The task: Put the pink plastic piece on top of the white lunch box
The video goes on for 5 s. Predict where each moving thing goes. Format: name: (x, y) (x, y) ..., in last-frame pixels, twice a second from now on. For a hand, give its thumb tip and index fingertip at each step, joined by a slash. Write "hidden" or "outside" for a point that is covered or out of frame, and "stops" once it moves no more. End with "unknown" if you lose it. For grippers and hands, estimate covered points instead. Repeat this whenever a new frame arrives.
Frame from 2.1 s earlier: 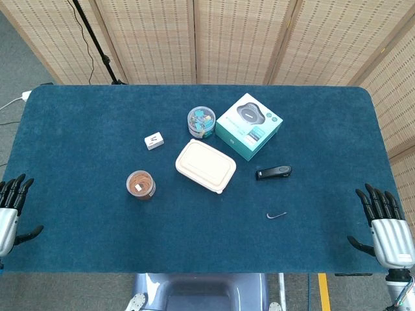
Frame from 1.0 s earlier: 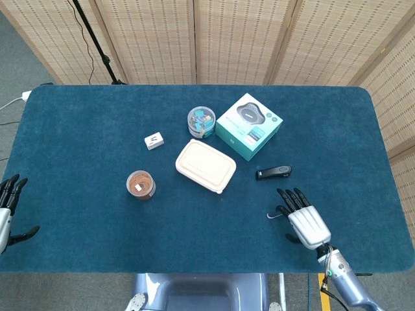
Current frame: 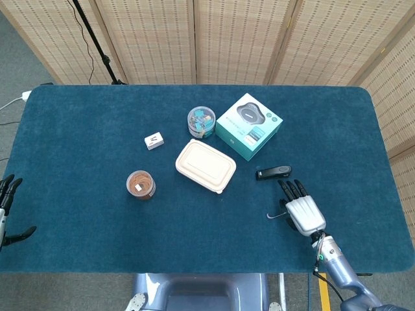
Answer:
pink plastic strip: (276, 216) (276, 216) (276, 216) (276, 216) (277, 215) (270, 207) (255, 193) (229, 177) (217, 169) stops
left robot hand: (36, 227)/(22, 179) (36, 227)/(21, 178) (37, 226)/(22, 178) (37, 226)/(23, 178) (37, 226)/(23, 178) (37, 226)/(22, 178) (36, 227)/(21, 178) (35, 227)/(20, 178) (33, 226)/(17, 177) (32, 225)/(15, 176) (31, 225)/(14, 176)
right robot hand: (287, 219)/(281, 205) (285, 216)/(281, 207) (285, 215)/(282, 208) (285, 214)/(283, 209) (284, 213)/(282, 209) (278, 206)/(275, 201) (265, 192)/(261, 187) (236, 176)/(232, 171) (222, 169)/(217, 163) (221, 170)/(216, 164) (218, 170)/(211, 165)

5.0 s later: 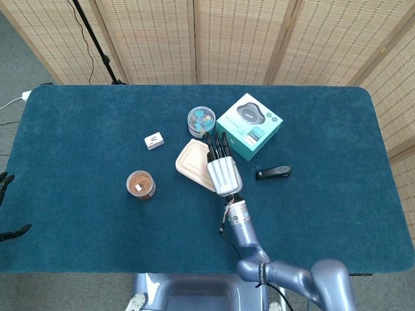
left robot hand: (31, 225)/(14, 176) (36, 225)/(21, 176) (50, 224)/(45, 175) (77, 219)/(86, 171) (119, 215)/(127, 170) (160, 208)/(161, 172) (191, 201)/(190, 169) (203, 199)/(200, 167) (208, 199)/(206, 168) (211, 201)/(209, 170) (208, 199)/(206, 168)
right robot hand: (218, 170)/(211, 165) (225, 166)/(211, 128) (260, 168)/(248, 122) (302, 197)/(301, 152) (329, 230)/(336, 183) (338, 232)/(350, 185) (339, 231)/(352, 183) stops

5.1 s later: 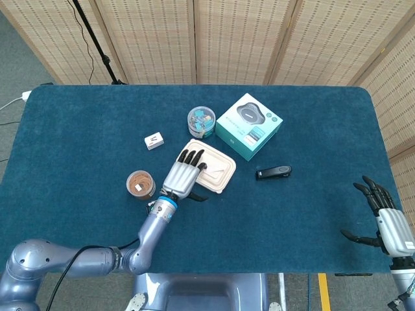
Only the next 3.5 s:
left robot hand: (207, 198)/(206, 168) (206, 200)/(205, 169) (206, 203)/(205, 172) (202, 199)/(200, 169) (204, 201)/(202, 171) (205, 201)/(203, 170) (190, 194)/(190, 157) (143, 187)/(147, 139)

